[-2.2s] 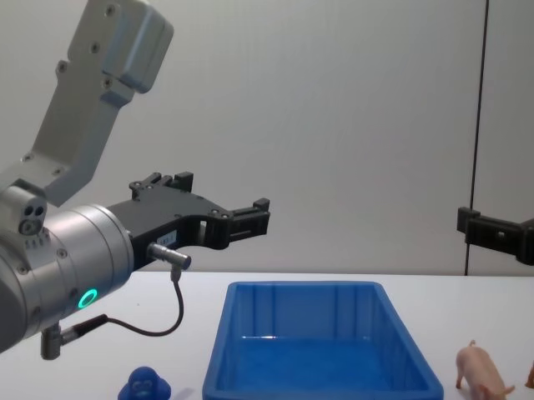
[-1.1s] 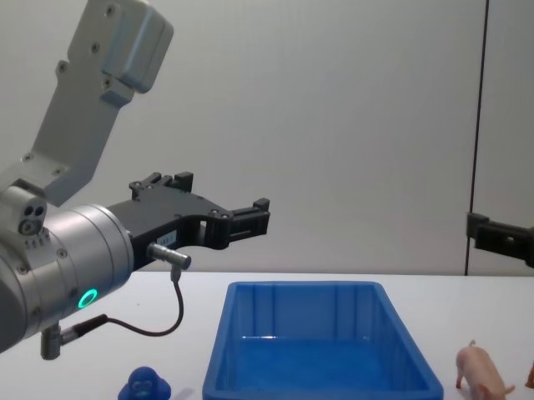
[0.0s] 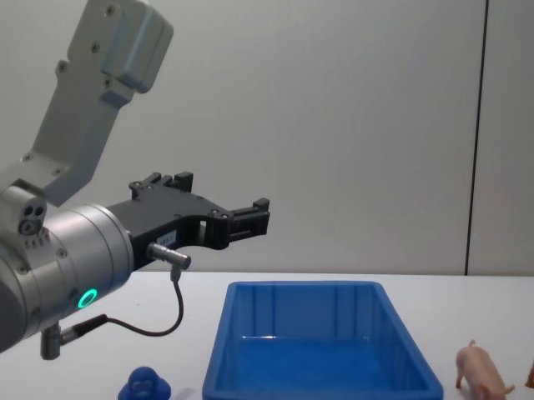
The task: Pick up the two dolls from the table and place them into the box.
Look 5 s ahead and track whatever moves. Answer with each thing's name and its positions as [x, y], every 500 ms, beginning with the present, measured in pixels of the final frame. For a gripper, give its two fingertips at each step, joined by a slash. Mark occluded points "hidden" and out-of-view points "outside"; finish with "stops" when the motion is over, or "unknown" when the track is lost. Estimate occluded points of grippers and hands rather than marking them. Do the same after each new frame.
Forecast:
brown toy lion: [532, 375] [532, 375] [532, 375] [532, 344] [485, 282] [436, 221] [356, 322] [314, 367] [288, 388] stops
robot's right gripper: outside outside outside outside [503, 271]/[531, 259] [415, 235]/[441, 222] [353, 276]/[383, 260] [321, 283]/[377, 255] [367, 275]/[426, 249] [426, 312]/[487, 285] [454, 356]/[516, 329]

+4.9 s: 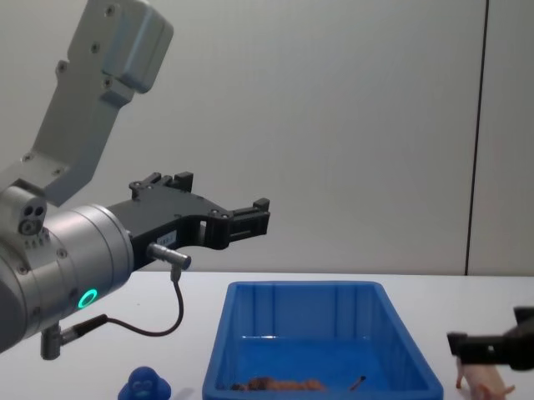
pink toy pig: [481, 375] [481, 375] [480, 374] [481, 349] [455, 284] [403, 257] [340, 322] [302, 367] stops
robot's left gripper: [186, 179]/[257, 204] [186, 179]/[257, 204] [186, 179]/[257, 204] [186, 179]/[257, 204] [186, 179]/[257, 204] [186, 179]/[257, 204] [186, 179]/[257, 204] [186, 179]/[257, 204] [186, 179]/[257, 204] [169, 194]/[239, 223] [111, 243]/[181, 274]
robot's right gripper: [452, 348]/[514, 321] [452, 389]/[514, 362] outside/[500, 388] [473, 386]/[496, 377] [454, 299]/[477, 292] [383, 254]/[406, 247] [336, 294]/[376, 278] [358, 285]/[417, 261] [413, 285]/[473, 261] [434, 288]/[493, 263] [440, 289]/[499, 264]

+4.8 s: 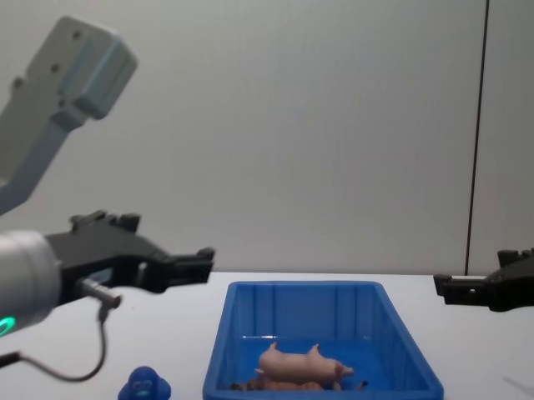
blue toy monkey: [144, 388] [144, 388] [144, 388] [144, 388] [144, 388] [146, 388] [146, 379] [166, 308] [246, 246] [273, 325] [264, 328]
robot's left gripper: [134, 221]/[203, 253] [92, 273]/[163, 304] [106, 306]/[170, 336] [127, 330]/[184, 361] [128, 352]/[183, 383] [129, 369]/[174, 395] [136, 373]/[165, 390] [154, 300]/[177, 314] [241, 238]/[260, 250] [287, 204]/[333, 233] [273, 178]/[329, 212]

